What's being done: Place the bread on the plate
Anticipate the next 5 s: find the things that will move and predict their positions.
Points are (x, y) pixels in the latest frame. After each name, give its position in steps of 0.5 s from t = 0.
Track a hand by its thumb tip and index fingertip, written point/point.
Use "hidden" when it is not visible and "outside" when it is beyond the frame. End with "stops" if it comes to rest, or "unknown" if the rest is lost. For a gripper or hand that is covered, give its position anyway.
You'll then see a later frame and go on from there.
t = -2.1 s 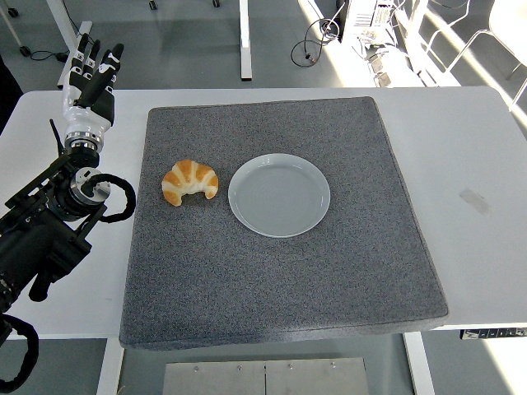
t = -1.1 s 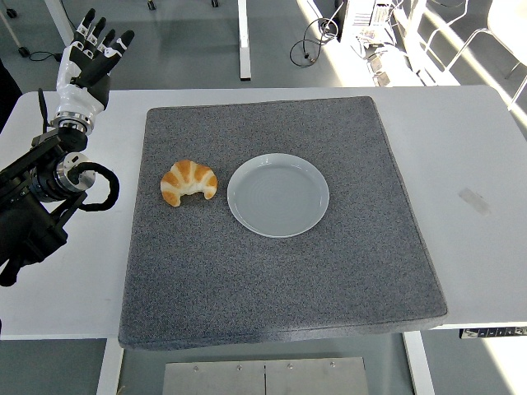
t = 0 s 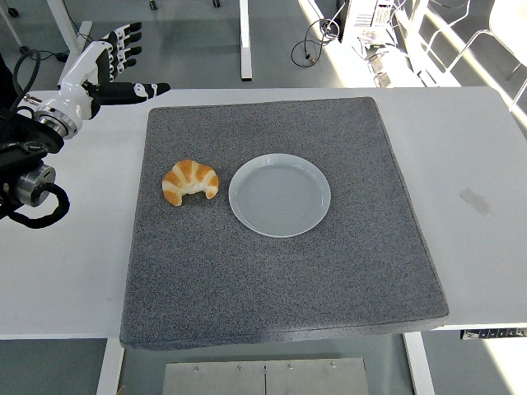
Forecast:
croissant bread: (189, 181) (189, 181) (189, 181) (189, 181) (189, 181) (189, 181) (189, 181) (190, 182) (192, 174) (194, 137) (216, 137)
black and white robot hand: (170, 86)/(141, 24) (181, 135)/(171, 66) (166, 155)/(163, 89) (165, 182)/(176, 124) (182, 188)/(195, 140) (186, 188)/(198, 142) (193, 190)/(205, 148) (195, 192)/(207, 163) (196, 179)/(207, 157) (198, 141)/(207, 118) (221, 141)/(232, 118)

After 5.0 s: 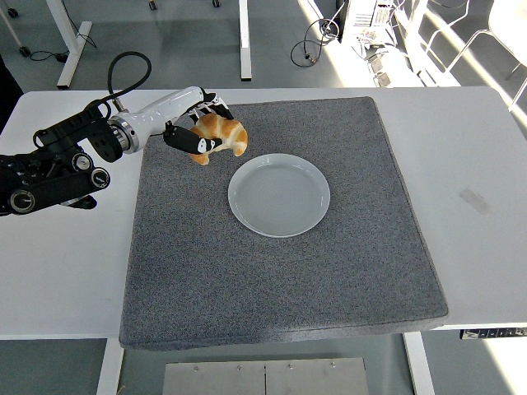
croissant bread: (217, 137) (260, 149) (270, 173) (274, 187) (272, 189) (274, 184) stops
black and white robot hand: (221, 142)/(233, 118) (264, 154)/(278, 131) (274, 178)/(287, 157) (278, 192)/(290, 172) (276, 195)/(289, 172) (279, 184)/(293, 151) (278, 146)/(285, 104) (244, 92)/(233, 51) (199, 59)/(178, 31) (170, 47)/(151, 27) (150, 55)/(135, 40)
human hand: outside outside outside outside outside outside outside outside outside (9, 37)/(15, 38) (29, 40)/(34, 43)

